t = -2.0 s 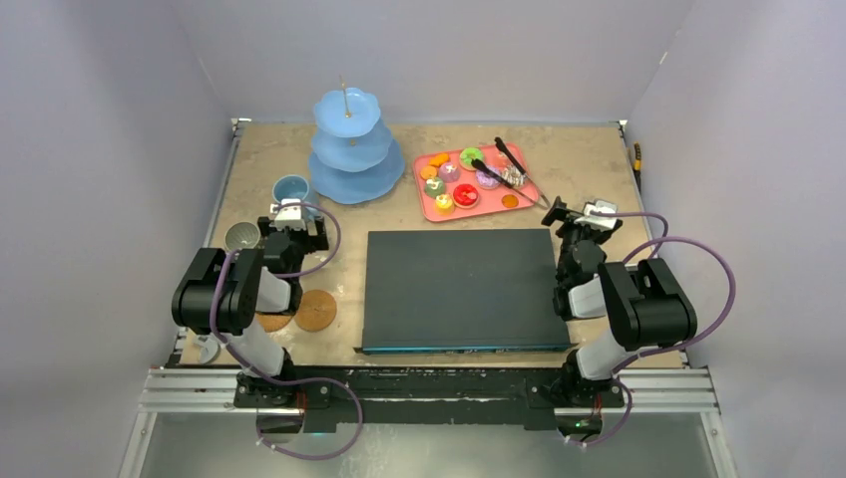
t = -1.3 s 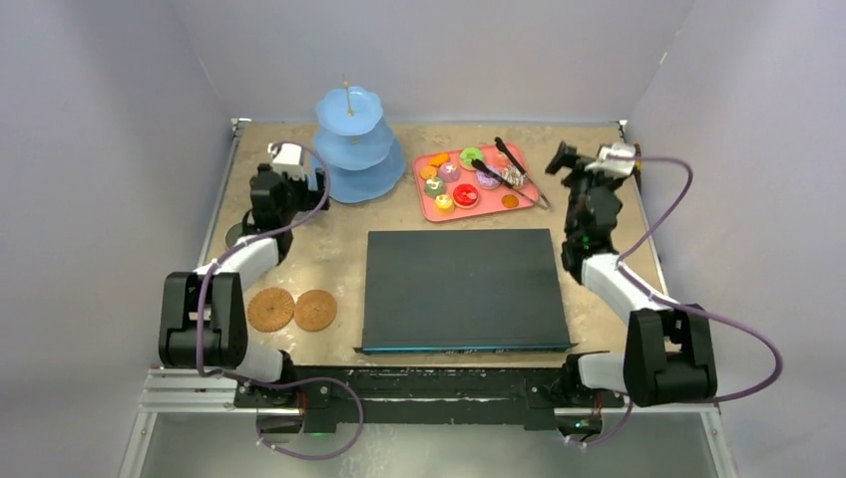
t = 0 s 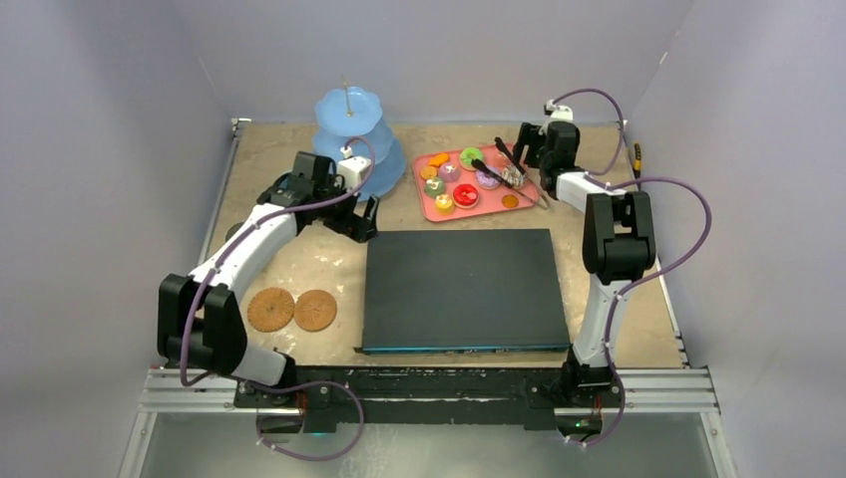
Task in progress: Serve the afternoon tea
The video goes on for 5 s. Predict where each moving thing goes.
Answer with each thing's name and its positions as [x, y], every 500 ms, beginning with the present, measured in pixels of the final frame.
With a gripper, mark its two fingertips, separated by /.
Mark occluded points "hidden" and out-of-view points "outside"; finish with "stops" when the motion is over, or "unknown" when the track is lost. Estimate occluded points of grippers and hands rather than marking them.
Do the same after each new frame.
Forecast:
black-tipped metal tongs: [512, 176] [512, 176] [511, 176] [496, 172] [471, 167] [439, 194] [431, 203] [428, 207] [424, 206] [418, 199] [413, 182]
robot's left gripper: [347, 218]/[377, 234] [375, 197]/[404, 218] [375, 189]/[402, 208] [374, 187]/[392, 202] [362, 171]/[375, 206] [374, 182]/[366, 209] [400, 187]/[385, 207] [407, 193]/[395, 205] [399, 186]/[394, 192] [396, 186]/[393, 191] [388, 175]/[388, 182]
robot's right gripper: [515, 148]/[541, 151] [507, 151]/[528, 151] [506, 161]/[517, 162] [507, 156]/[508, 156] [476, 150]/[476, 150] [436, 175]/[437, 174] [427, 183]/[427, 183] [414, 184]/[415, 184] [414, 185]/[414, 184] [404, 181]/[414, 174] [413, 180]/[444, 156]

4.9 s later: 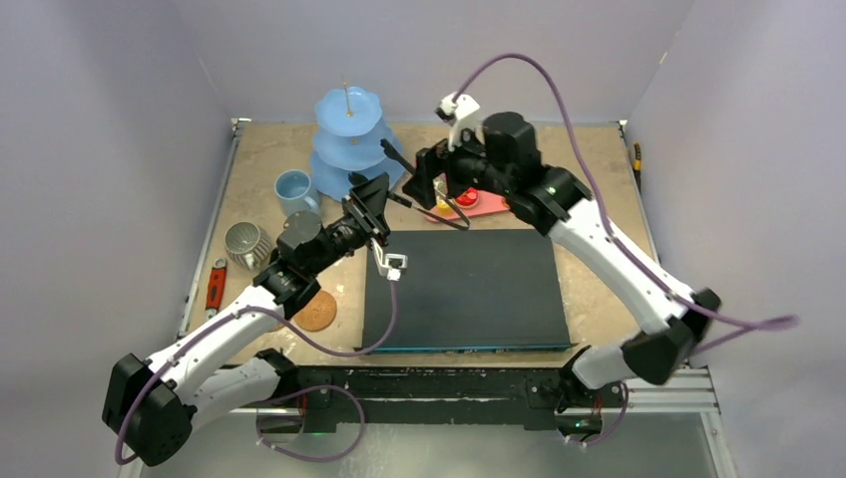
black-tipped metal tongs: [414, 189] [411, 134] [407, 137] [411, 127] [416, 127] [420, 125] [419, 130] [432, 136] [469, 146] [505, 154] [509, 160]
robot's left gripper: [389, 176]/[389, 182] [370, 140]/[377, 149] [375, 148]/[382, 158] [377, 143]/[385, 153] [379, 144]/[386, 154] [381, 141]/[388, 151] [384, 144]/[391, 154] [376, 133]/[405, 177] [350, 143]/[386, 182] [328, 145]/[368, 170] [319, 132]/[362, 153]
robot's right gripper: [405, 185]/[436, 163] [452, 175]/[485, 144] [411, 161]/[439, 132] [392, 152]/[415, 126] [386, 145]/[411, 121] [384, 147]/[407, 125] [379, 148]/[397, 131] [384, 146]/[400, 133] [448, 143]/[475, 135] [494, 155]/[523, 155] [503, 160]/[530, 160]

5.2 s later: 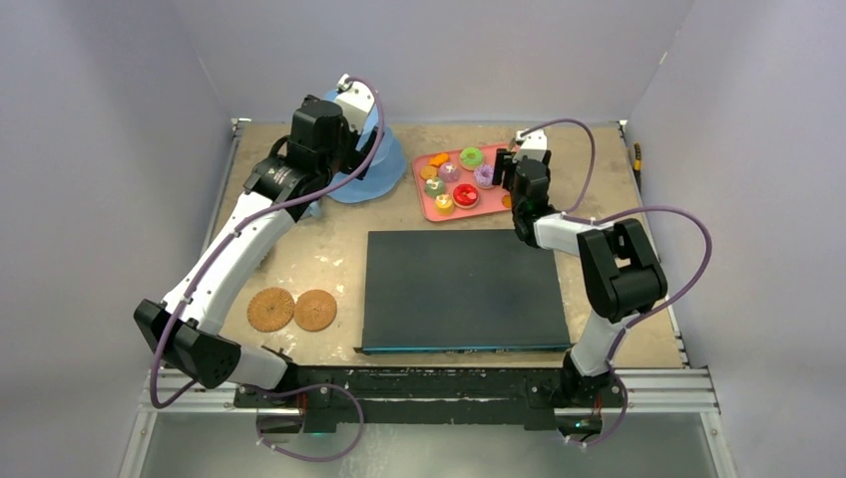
black-tipped metal tongs: [510, 162] [515, 158] [514, 158] [513, 157] [513, 157] [514, 157] [514, 156] [513, 129] [496, 129] [488, 134] [486, 132]
white chocolate-striped donut: hidden [513, 178] [513, 178] [513, 178] [512, 179] [512, 179] [512, 180] hidden hidden [472, 145] [470, 141]
robot's left gripper: [318, 131]/[360, 151] [316, 131]/[358, 151] [316, 131]/[358, 151] [314, 130]/[356, 150] [313, 129]/[356, 149] [313, 129]/[356, 149] [313, 129]/[354, 149] [294, 95]/[335, 107] [330, 108]/[354, 117] [342, 91]/[353, 95] [352, 97]/[354, 98]
robot's right gripper: [502, 161]/[529, 162] [509, 155]/[535, 157] [506, 155]/[532, 156] [503, 157]/[529, 159] [503, 156]/[530, 158] [503, 156]/[529, 158] [506, 161]/[526, 162] [503, 126]/[525, 126] [485, 124]/[507, 122] [474, 136]/[495, 131] [476, 133]/[497, 128]

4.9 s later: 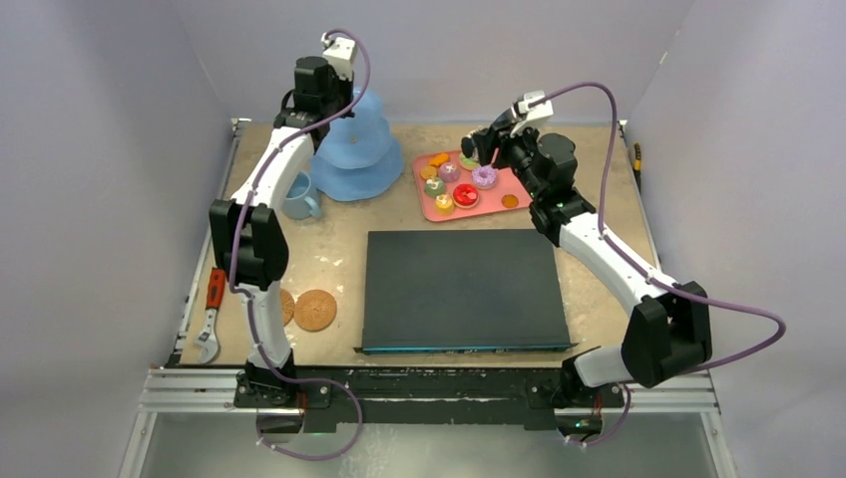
black-tipped metal tongs: [490, 133] [468, 125] [432, 119] [395, 112] [386, 113] [385, 114] [418, 117] [423, 132] [417, 139] [411, 141] [409, 143]
blue three-tier cake stand: [356, 148] [363, 161] [366, 168] stops
white chocolate-striped donut: [475, 143] [449, 136] [411, 130] [379, 122] [375, 127] [374, 127] [401, 126] [409, 142] [404, 151] [395, 153] [391, 158]
robot's left gripper: [351, 97]/[353, 97] [355, 108]/[357, 109] [344, 108]/[372, 113] [318, 96]/[359, 105] [298, 96]/[342, 103] stops
robot's right gripper: [476, 133]/[497, 127] [461, 125]/[481, 118] [414, 118]/[433, 108] [381, 109]/[399, 98] [375, 114]/[391, 103] [372, 115]/[390, 101] [400, 119]/[418, 106] [411, 133]/[428, 122] [403, 146]/[418, 135] [395, 139]/[410, 128] [388, 148]/[407, 134]

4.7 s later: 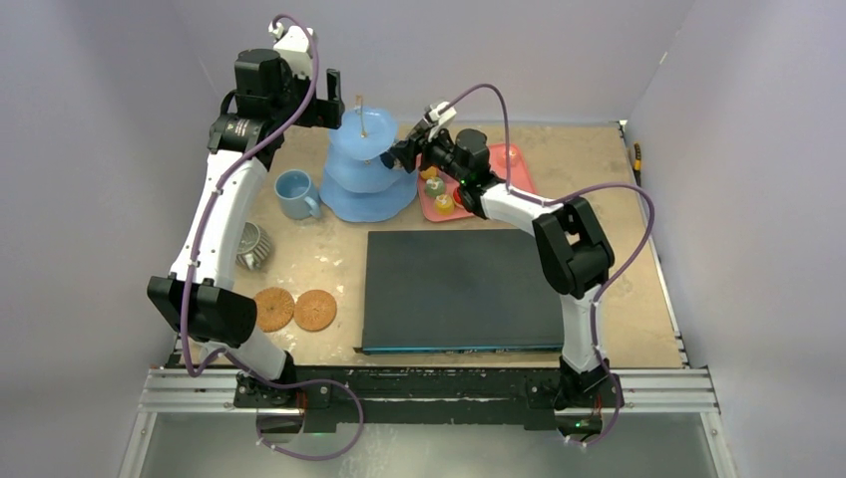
black-tipped metal tongs: [408, 144] [410, 143] [445, 145] [484, 149] [488, 151] [484, 151] [487, 149] [462, 153] [425, 169] [415, 174] [411, 170]
purple donut: hidden hidden [484, 176] [484, 176] [484, 177] [484, 177] [485, 174] [454, 174] [415, 190] [404, 195] [400, 191]
robot's right gripper: [391, 148]/[408, 136] [388, 145]/[408, 129] [427, 152]/[448, 139] [474, 149]/[500, 143] [474, 155]/[500, 150] [473, 156]/[496, 152] [478, 158]/[495, 155] [456, 141]/[475, 135] [411, 174]/[428, 166] [400, 174]/[416, 167] [397, 172]/[415, 166]

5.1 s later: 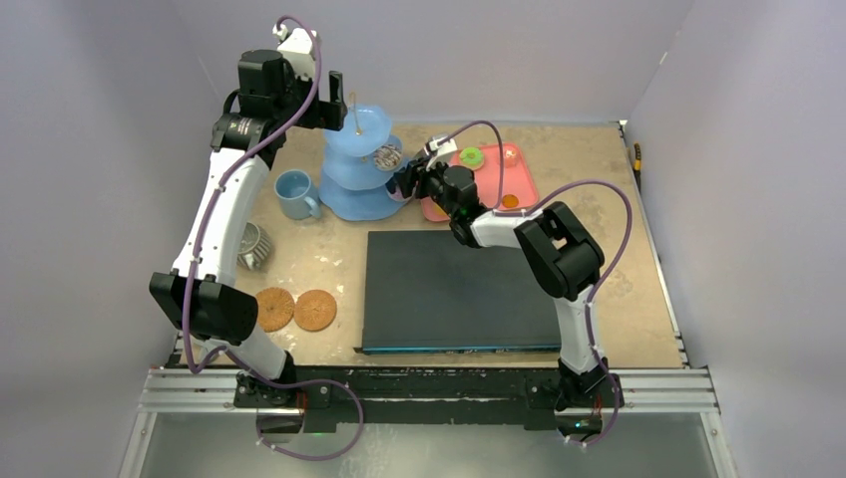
black-tipped metal tongs: [411, 170] [415, 168] [458, 157] [470, 150] [474, 144] [478, 141] [436, 179] [411, 188] [400, 191] stops
green donut: [472, 157] [472, 157] hidden hidden [472, 158] [474, 160] [424, 191] [395, 198] [382, 199] [372, 199] [367, 198]
robot's right gripper: [396, 173]/[416, 166] [399, 171]/[420, 162] [440, 160]/[459, 155] [465, 131]/[490, 129] [464, 146]/[487, 145] [469, 145]/[488, 143] [424, 180]/[442, 174] [396, 190]/[413, 183] [382, 194]/[399, 187] stops

